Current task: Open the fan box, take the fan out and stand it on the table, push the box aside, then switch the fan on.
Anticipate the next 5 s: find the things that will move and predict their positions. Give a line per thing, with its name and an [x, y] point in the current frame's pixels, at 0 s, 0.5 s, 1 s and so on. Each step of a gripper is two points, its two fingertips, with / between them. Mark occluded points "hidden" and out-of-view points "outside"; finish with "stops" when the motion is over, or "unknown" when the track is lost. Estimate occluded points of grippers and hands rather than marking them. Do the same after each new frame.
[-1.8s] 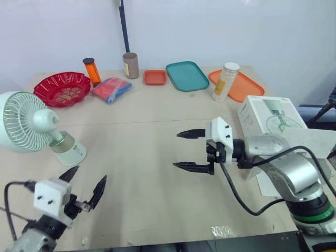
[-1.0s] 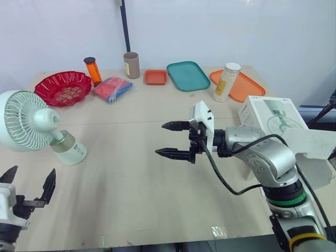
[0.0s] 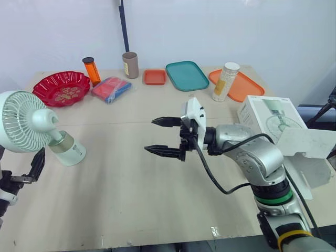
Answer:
mint green desk fan: [37, 128] [37, 128] [38, 127] [42, 124] [59, 110] [93, 111] [112, 116] [115, 116] stops
left gripper: [6, 144]/[44, 146] [10, 136]/[47, 138] [16, 135]/[45, 136] [25, 131]/[47, 132] [43, 119]/[66, 118] [77, 119]/[100, 118] [95, 122]/[117, 123] [99, 122]/[120, 124] [100, 122]/[121, 124] [100, 121]/[125, 124] [93, 120]/[123, 125]
right gripper: [151, 121]/[144, 148] [149, 119]/[141, 145] [149, 119]/[141, 145] [149, 119]/[140, 144] [149, 119]/[141, 144] [148, 116]/[139, 141] [138, 113]/[129, 139] [134, 114]/[127, 135] [131, 116]/[126, 129] [129, 118]/[125, 126] [128, 121]/[125, 128]

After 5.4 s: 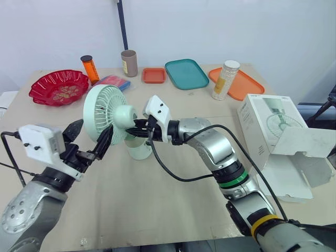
mint green desk fan: [115, 120] [119, 117] [124, 118] [125, 130] [128, 142] [129, 146] [129, 149] [129, 150] stops
left gripper: [83, 119]/[112, 124] [53, 127]/[79, 136] [69, 155]/[86, 170] [101, 158]/[108, 171] [117, 166]/[118, 169] [125, 167]/[126, 169] [132, 167]/[133, 170] [133, 167]/[134, 170] stops
right gripper: [128, 122]/[125, 130] [131, 120]/[128, 128] [136, 122]/[133, 130] [137, 134]/[134, 142] [139, 143]/[136, 152] [139, 147]/[137, 156] [140, 150]/[138, 159] stops

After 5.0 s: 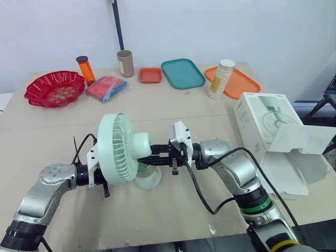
mint green desk fan: [127, 151] [126, 151] [126, 151] [128, 147] [132, 139] [136, 130] [137, 132] [135, 142] [135, 143] [135, 145] [134, 146]
left gripper: [136, 167]/[137, 170] [135, 167]/[136, 170] [135, 168]/[136, 170] [132, 168]/[133, 170] [127, 167]/[128, 170] [121, 167]/[122, 169] [124, 166]/[125, 168] [133, 165]/[134, 167] stops
right gripper: [139, 150]/[136, 160] [138, 150]/[136, 160] [138, 151]/[136, 160] [139, 148]/[137, 158] [142, 142]/[139, 152] [145, 136]/[141, 145] [145, 137]/[142, 147] [143, 145]/[141, 155] stops

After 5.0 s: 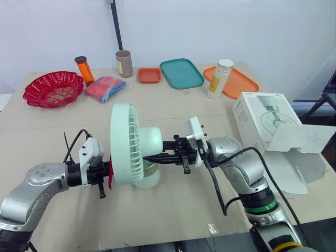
mint green desk fan: [134, 146] [143, 137] [153, 126] [156, 118] [155, 122] [148, 141] [148, 145] [147, 145] [146, 144] [144, 148] [142, 152]
left gripper: [134, 163]/[135, 165] [127, 162]/[128, 165] [121, 161]/[122, 164] [123, 165]/[124, 167] [126, 164]/[127, 166] [138, 160]/[139, 162] [138, 160]/[139, 162] [137, 162]/[138, 165] [138, 164]/[139, 167] stops
right gripper: [143, 147]/[142, 157] [151, 141]/[149, 152] [160, 134]/[156, 145] [162, 129]/[159, 141] [161, 132]/[158, 144] [156, 144]/[154, 155] [156, 148]/[154, 159] [156, 148]/[154, 159] [155, 147]/[153, 158] [153, 150]/[151, 161] [151, 153]/[149, 164]

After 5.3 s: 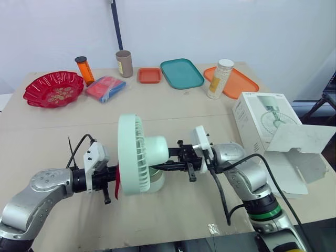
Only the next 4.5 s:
mint green desk fan: [140, 154] [140, 155] [139, 157] [139, 157] [139, 157] [146, 153] [155, 148] [157, 146] [158, 145] [159, 144]
left gripper: [138, 167]/[139, 170] [134, 168]/[135, 171] [141, 169]/[142, 171] [139, 169]/[140, 172] [137, 170]/[138, 172] [126, 173]/[127, 175] [114, 176]/[115, 178] [116, 173]/[117, 176] [116, 170]/[119, 174] [112, 164]/[119, 172]
right gripper: [150, 154]/[148, 166] [149, 154]/[148, 165] [148, 156]/[147, 167] [148, 156]/[147, 167] [149, 156]/[148, 167] [155, 153]/[153, 164] [163, 147]/[161, 160] [165, 140]/[163, 162] [173, 136]/[170, 164] [189, 137]/[184, 163]

